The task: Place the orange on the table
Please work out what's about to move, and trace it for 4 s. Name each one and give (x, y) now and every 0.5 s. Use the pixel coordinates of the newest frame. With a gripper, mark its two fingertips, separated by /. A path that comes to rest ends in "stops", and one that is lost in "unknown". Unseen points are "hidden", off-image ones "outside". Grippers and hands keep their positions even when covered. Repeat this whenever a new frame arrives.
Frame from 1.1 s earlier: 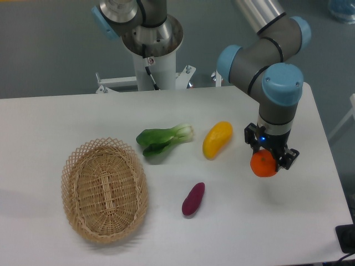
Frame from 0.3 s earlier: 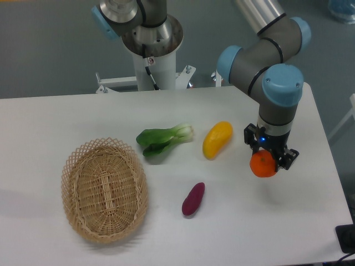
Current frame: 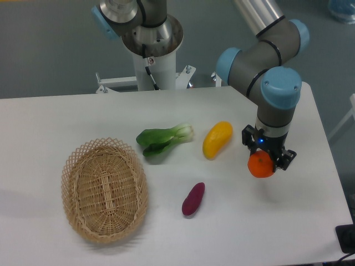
orange: (261, 164) (249, 167) (239, 170) (232, 173) stops
gripper: (268, 166)/(259, 160) (257, 168)/(248, 163) (239, 171)/(230, 165) (239, 175)/(222, 162) (244, 177)/(220, 160) (255, 180)/(229, 164) (276, 178)/(247, 162) (282, 175)/(252, 158) (290, 171)/(259, 155)

